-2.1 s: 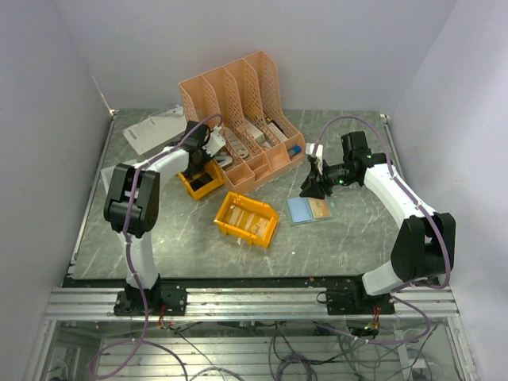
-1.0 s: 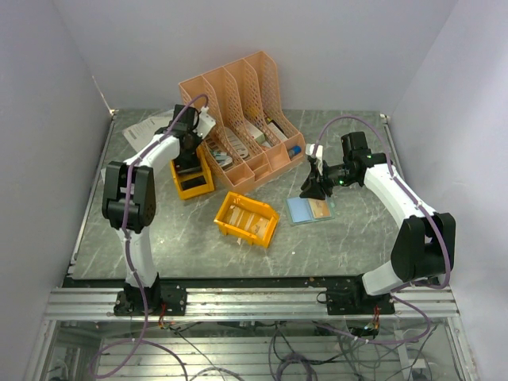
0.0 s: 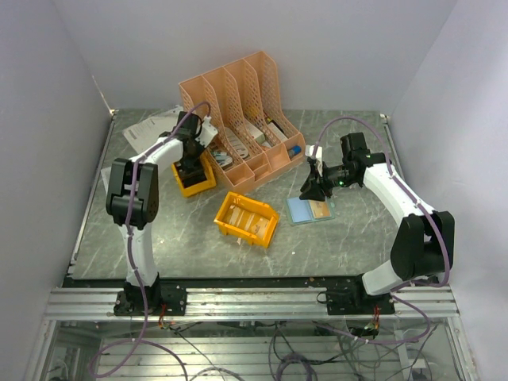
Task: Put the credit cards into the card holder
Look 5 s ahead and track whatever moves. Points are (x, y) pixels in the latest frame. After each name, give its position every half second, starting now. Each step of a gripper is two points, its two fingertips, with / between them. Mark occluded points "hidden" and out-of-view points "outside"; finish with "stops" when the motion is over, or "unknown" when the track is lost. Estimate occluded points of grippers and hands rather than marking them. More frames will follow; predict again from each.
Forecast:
black credit card: (190, 171) (192, 168) (192, 168) (191, 166) (186, 160) stops
robot's left gripper: (187, 161)/(190, 164) (184, 158)/(187, 160) (184, 157)/(186, 159) (182, 158)/(182, 158) (181, 154)/(181, 154) (189, 162)/(189, 162) (194, 168)/(194, 168) (195, 170)/(198, 170) (197, 173)/(200, 173) (196, 168)/(196, 168) (189, 162)/(189, 162)

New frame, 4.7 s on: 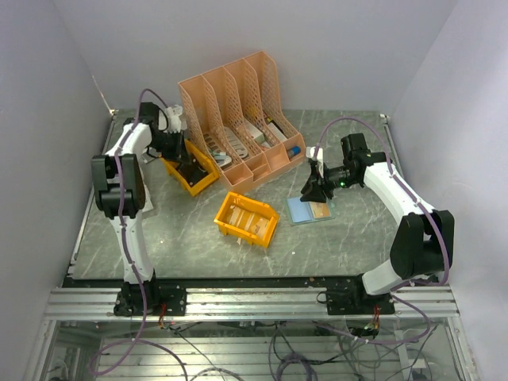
black credit card: (185, 161) (184, 161) (182, 164) (182, 164) (182, 164) (180, 162) (175, 152) (169, 142) (202, 149) (261, 185) (283, 190)
robot's left gripper: (192, 164)/(192, 164) (189, 162)/(190, 162) (192, 169)/(193, 169) (192, 168)/(193, 168) (190, 168)/(192, 168) (189, 168)/(191, 167) (186, 164)/(186, 164) (170, 138)/(170, 138) (193, 143)/(193, 143) (260, 182)/(260, 182) (287, 187)/(287, 187)
robot's right gripper: (300, 199)/(301, 193) (301, 199)/(301, 193) (301, 199)/(301, 193) (301, 199)/(302, 193) (301, 199)/(302, 192) (301, 199)/(302, 193) (302, 200)/(302, 193) (301, 200)/(302, 194) (298, 195)/(298, 188) (305, 185)/(306, 176) (307, 182)/(305, 173)

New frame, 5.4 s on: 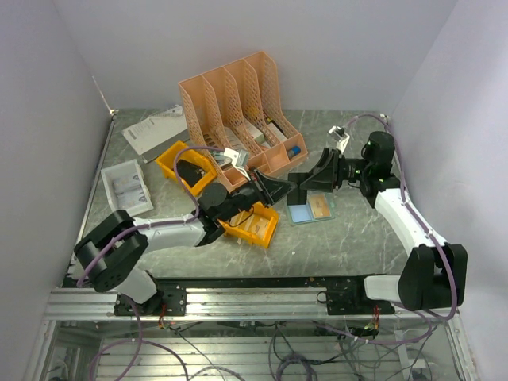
black credit card: (298, 189) (298, 190) (313, 187) (317, 195) (319, 203) (317, 204) stops
robot's left gripper: (296, 184)/(296, 184) (297, 184)/(297, 184) (283, 187)/(287, 189) (293, 215)/(302, 218) (293, 216)/(303, 218) (288, 215)/(294, 216) stops
robot's right gripper: (300, 185)/(298, 182) (300, 182)/(299, 182) (316, 180)/(316, 179) (321, 206)/(321, 206) (319, 199)/(319, 199) (317, 198)/(317, 198) stops

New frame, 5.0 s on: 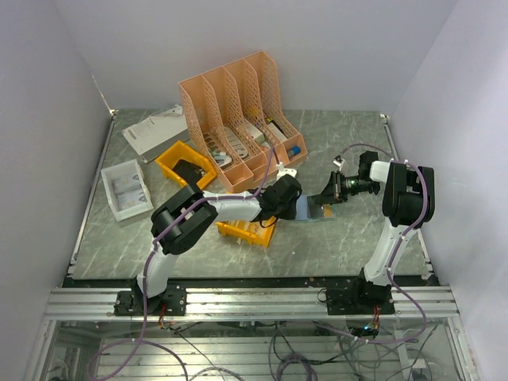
robot's left gripper: (291, 213)/(295, 214) (291, 213)/(296, 214) (291, 213)/(296, 214) (292, 213)/(296, 214) (293, 212)/(299, 213) (326, 211)/(326, 211) (326, 211)/(326, 211) (320, 208)/(320, 208) (315, 207)/(317, 207) (309, 206)/(311, 206) (305, 195)/(309, 196)

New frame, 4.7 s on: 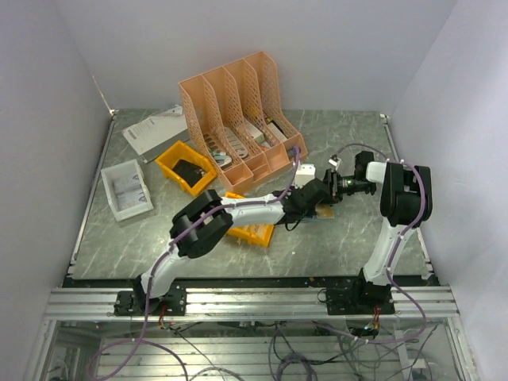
robot's left gripper: (308, 205)/(311, 205) (298, 192)/(308, 194) (282, 194)/(292, 195) (291, 202)/(294, 202) (293, 204)/(293, 204) (294, 204)/(294, 204) (293, 207)/(293, 207) (293, 209)/(293, 209) (296, 209)/(296, 209) (297, 210)/(297, 210) (292, 209)/(292, 209)
robot's right gripper: (309, 199)/(312, 202) (315, 191)/(317, 190) (309, 197)/(310, 197) (309, 204)/(309, 203) stops

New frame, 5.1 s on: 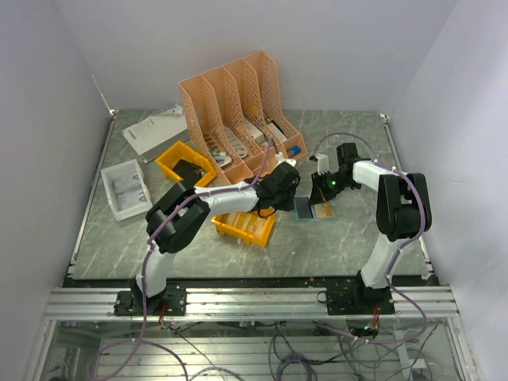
black credit card: (303, 207) (303, 207) (303, 207) (303, 207) (304, 206) (306, 205) (311, 204) (319, 204) (325, 206) stops
robot's left gripper: (294, 207)/(294, 207) (298, 205)/(298, 205) (294, 209)/(294, 209) (294, 210)/(294, 210) (297, 209)/(297, 209) (300, 205)/(300, 205) (304, 203)/(304, 203) (312, 203)/(312, 203) (311, 204)/(311, 204) (300, 205)/(301, 205) (252, 177)/(269, 180)
robot's right gripper: (309, 203)/(310, 203) (309, 203)/(310, 203) (309, 203)/(310, 203) (309, 203)/(309, 203) (309, 203)/(310, 203) (309, 202)/(311, 201) (314, 194)/(317, 193) (320, 193)/(323, 192) (321, 193)/(325, 190) (317, 200)/(318, 199) (304, 202)/(305, 201)

